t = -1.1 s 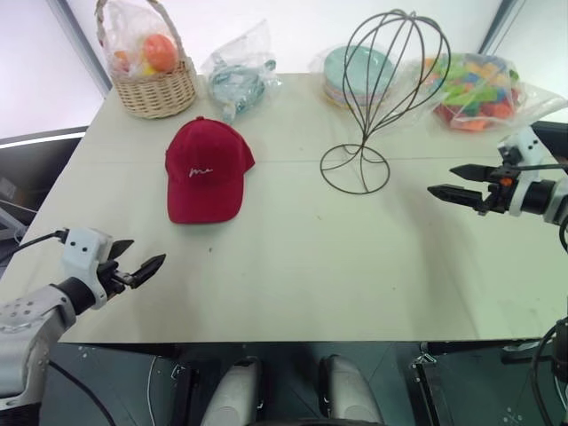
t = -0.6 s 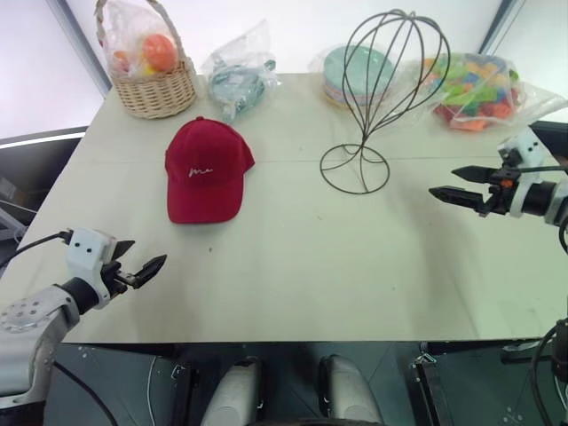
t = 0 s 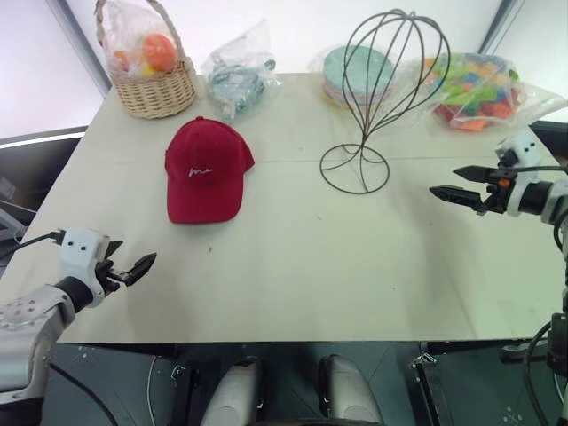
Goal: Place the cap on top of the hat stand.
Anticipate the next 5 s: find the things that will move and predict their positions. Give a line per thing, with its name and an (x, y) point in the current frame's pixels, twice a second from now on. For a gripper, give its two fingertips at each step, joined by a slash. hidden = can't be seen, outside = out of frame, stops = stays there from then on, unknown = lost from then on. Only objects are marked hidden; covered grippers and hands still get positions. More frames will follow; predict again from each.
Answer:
red baseball cap: (208, 170) (208, 170) (212, 169) (214, 166) (226, 163) (232, 158) (272, 105) (340, 19) (421, 32) (425, 64) (419, 80)
left gripper: (123, 241)/(157, 253) (109, 214)/(144, 235) (167, 201)/(187, 234) (189, 188)/(194, 219) (209, 188)/(213, 215) (220, 187)/(220, 202) (264, 126)/(263, 134) (335, 21)/(335, 28) (420, 57)/(417, 67) (422, 111)/(419, 119) (420, 124)/(414, 142)
right gripper: (453, 171)/(429, 189) (415, 164)/(398, 191) (407, 162)/(389, 190) (413, 151)/(395, 180) (414, 149)/(395, 178) (416, 149)/(397, 178) (458, 137)/(434, 164) (527, 115)/(495, 140) (552, 122)/(527, 138) (550, 134)/(526, 143) (549, 131)/(519, 143)

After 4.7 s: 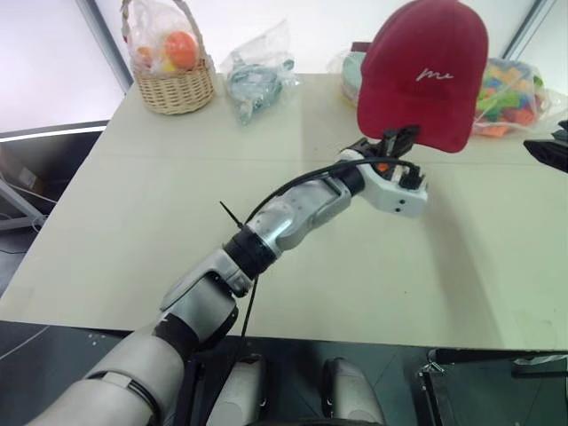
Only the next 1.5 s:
red baseball cap: (424, 75) (416, 84) (410, 91) (409, 92)
left gripper: (419, 126)/(416, 133) (420, 123)/(412, 149) (406, 136)/(395, 172) (393, 130)/(376, 185)
right gripper: (550, 134)/(523, 143) (549, 128)/(517, 143) (544, 127)/(511, 146) (539, 130)/(506, 149)

